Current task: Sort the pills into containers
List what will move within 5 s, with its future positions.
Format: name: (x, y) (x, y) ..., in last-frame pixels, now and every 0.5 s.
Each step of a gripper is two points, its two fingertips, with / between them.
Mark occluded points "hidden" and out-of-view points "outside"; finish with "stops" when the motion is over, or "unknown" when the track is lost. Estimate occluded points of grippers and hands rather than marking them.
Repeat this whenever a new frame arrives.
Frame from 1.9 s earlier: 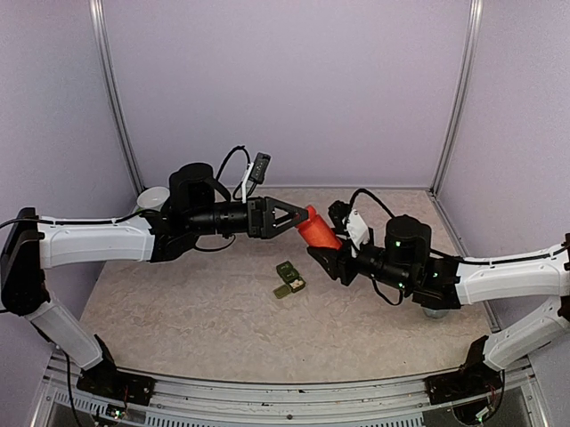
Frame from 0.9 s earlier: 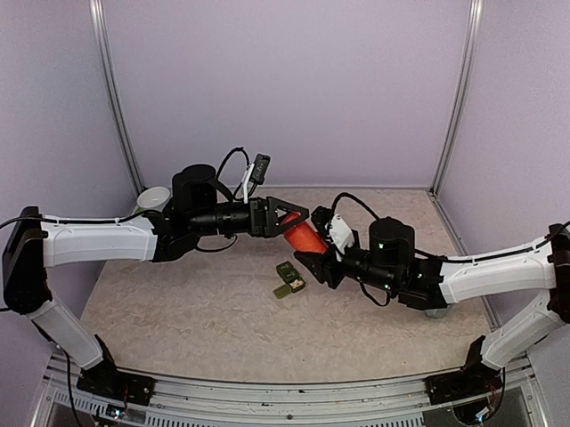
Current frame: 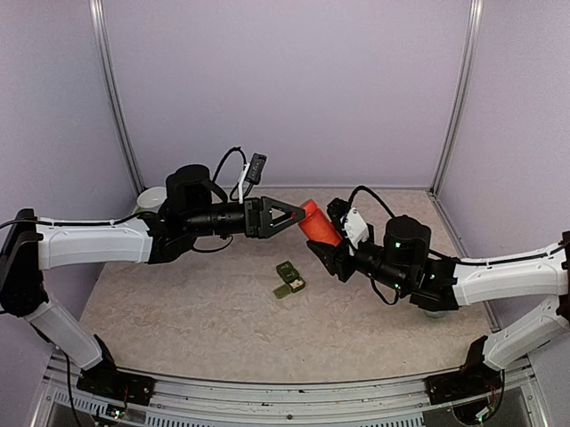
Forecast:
red pill bottle: (320, 227) (309, 233) (295, 245) (315, 225) (300, 238) (298, 242) (305, 239) (308, 239) (308, 244) (307, 244) (312, 241)
robot's left gripper: (292, 212)/(304, 214) (293, 213)/(304, 215) (294, 210)/(304, 212) (292, 211)/(303, 212) (293, 212)/(303, 212) (290, 218)/(303, 217) (288, 218)/(301, 216) (291, 225)/(299, 223) (290, 230)/(294, 232) (289, 226)/(292, 234) (288, 224)/(290, 238)
robot's right gripper: (309, 243)/(325, 227) (300, 248)/(315, 232) (289, 261)/(302, 243) (306, 240)/(323, 224) (293, 254)/(308, 236) (294, 256)/(308, 237) (301, 252)/(316, 233) (304, 253)/(319, 234) (301, 260)/(315, 242) (301, 262)/(309, 246) (307, 260)/(310, 247)

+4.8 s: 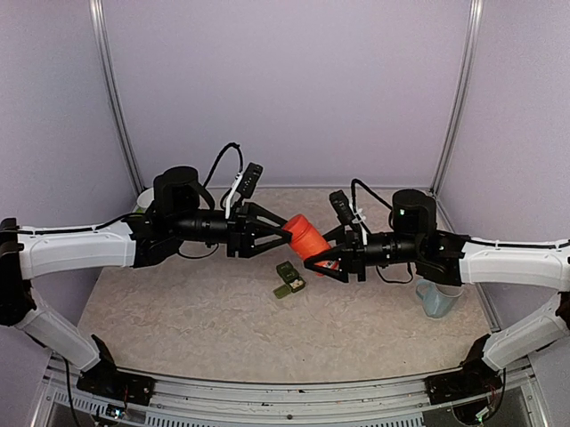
red pill bottle: (311, 244) (313, 235) (313, 233) (311, 238) (309, 238) (298, 235) (283, 233) (234, 231) (189, 232) (171, 234) (169, 233)
robot's left gripper: (289, 227)/(290, 238) (279, 216)/(287, 228) (290, 220)/(300, 221) (294, 226)/(301, 225) (294, 226)/(299, 226) (294, 229)/(298, 230) (264, 217)/(272, 216) (216, 220)/(232, 219) (173, 225)/(189, 224) (157, 225)/(173, 223) (151, 218)/(182, 214)
robot's right gripper: (306, 262)/(309, 248) (310, 249)/(317, 235) (304, 259)/(315, 242) (305, 256)/(317, 239) (304, 257)/(315, 241) (304, 261)/(315, 244) (300, 256)/(321, 231) (306, 250)/(332, 226) (307, 252)/(332, 229) (306, 255)/(332, 231) (306, 259)/(331, 236)

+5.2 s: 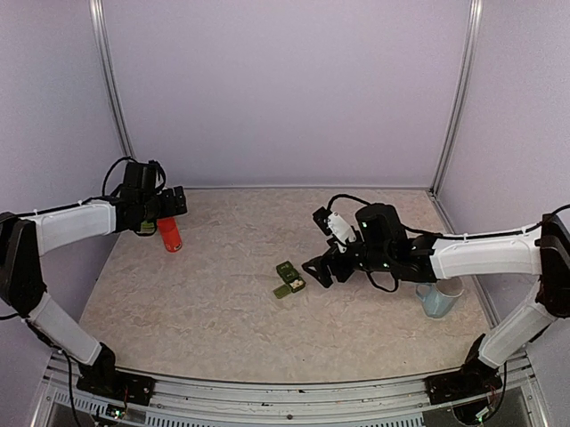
green pill organizer: (289, 278) (289, 278) (289, 278) (289, 278) (292, 280) (298, 282) stops
robot's left gripper: (154, 206)/(185, 199) (230, 242)/(259, 236) (267, 256)/(292, 247) (271, 264)/(298, 256) (278, 274)/(306, 266) (294, 261)/(320, 252) (313, 265)/(337, 258) (288, 238)/(311, 232) (260, 267)/(284, 260) (250, 258)/(272, 249) (249, 258)/(271, 248)
robot's right gripper: (304, 266)/(329, 243) (304, 263)/(330, 241) (319, 250)/(349, 231) (322, 249)/(353, 231) (324, 252)/(355, 233) (327, 254)/(358, 235) (332, 249)/(363, 232) (331, 254)/(362, 237) (308, 263)/(336, 243) (295, 278)/(320, 254) (294, 287)/(318, 263)

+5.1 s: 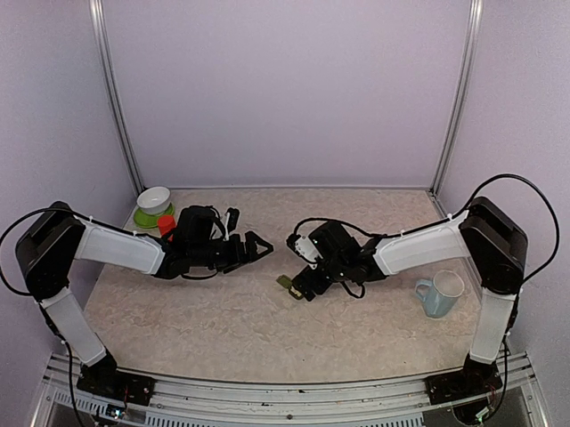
robot's left gripper: (249, 258)/(271, 248) (249, 258)/(271, 248) (250, 259)/(271, 249) (249, 260)/(271, 249) (249, 261)/(271, 250) (249, 260)/(271, 250) (255, 257)/(275, 248) (267, 271)/(284, 264) (269, 275)/(286, 268) (271, 279)/(288, 271) (273, 279)/(290, 272)
robot's right gripper: (294, 287)/(318, 263) (293, 286)/(317, 261) (291, 282)/(315, 258) (291, 284)/(315, 260) (293, 284)/(316, 260) (294, 284)/(318, 259) (302, 265)/(326, 247) (304, 266)/(322, 257) (307, 271)/(320, 266) (308, 275)/(318, 271) (310, 275)/(317, 273)

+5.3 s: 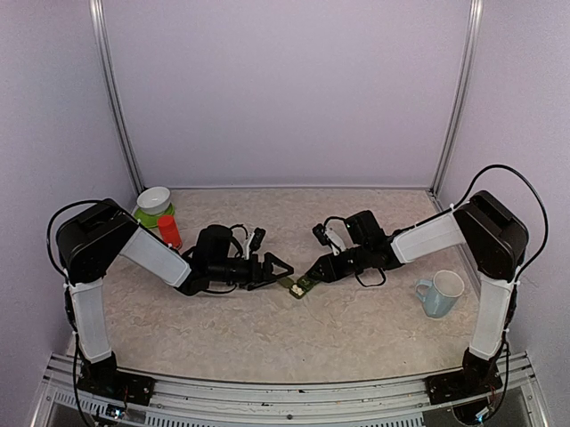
green pill organizer: (301, 284) (302, 284) (303, 283) (305, 283) (305, 283) (299, 285) (287, 292) (284, 293) stops
robot's left gripper: (276, 278)/(292, 271) (279, 278)/(294, 270) (284, 273)/(297, 266) (296, 273)/(308, 268) (297, 277)/(309, 273) (272, 262)/(291, 255) (262, 263)/(281, 254) (254, 260)/(272, 251) (249, 259)/(267, 250) (245, 258)/(262, 249) (245, 260)/(262, 250)
robot's right gripper: (310, 274)/(316, 272) (310, 274)/(316, 272) (311, 274)/(317, 271) (310, 274)/(317, 272) (310, 274)/(317, 271) (308, 276)/(319, 273) (297, 296)/(308, 291) (302, 304)/(316, 284) (296, 312)/(300, 287) (290, 314)/(292, 293) (287, 308)/(289, 295)

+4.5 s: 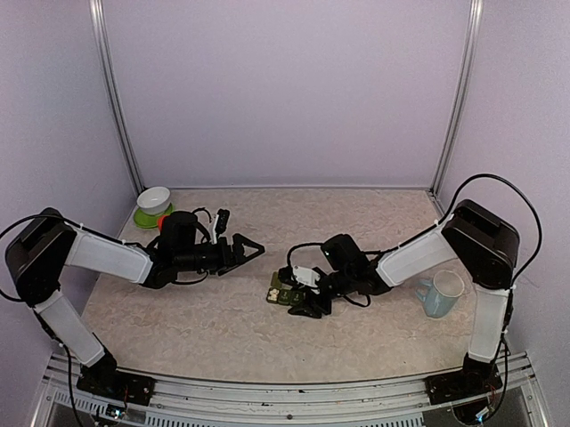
green pill organizer: (282, 294) (281, 291) (280, 288) (278, 280) (276, 278) (277, 279) (280, 275) (281, 272) (282, 269) (284, 265) (286, 263)
robot's left gripper: (245, 258)/(262, 249) (245, 260)/(262, 250) (243, 261)/(260, 249) (248, 271)/(264, 253) (258, 278)/(272, 259) (270, 275)/(279, 259) (275, 271)/(280, 260) (275, 270)/(279, 263) stops
robot's right gripper: (290, 313)/(292, 293) (287, 308)/(289, 295) (286, 304)/(289, 290) (285, 295)/(289, 279) (284, 294)/(287, 278) (285, 294)/(288, 279) (286, 284)/(290, 269) (286, 282)/(291, 268) (286, 280)/(291, 266) (287, 274)/(294, 261) (287, 273)/(293, 259)

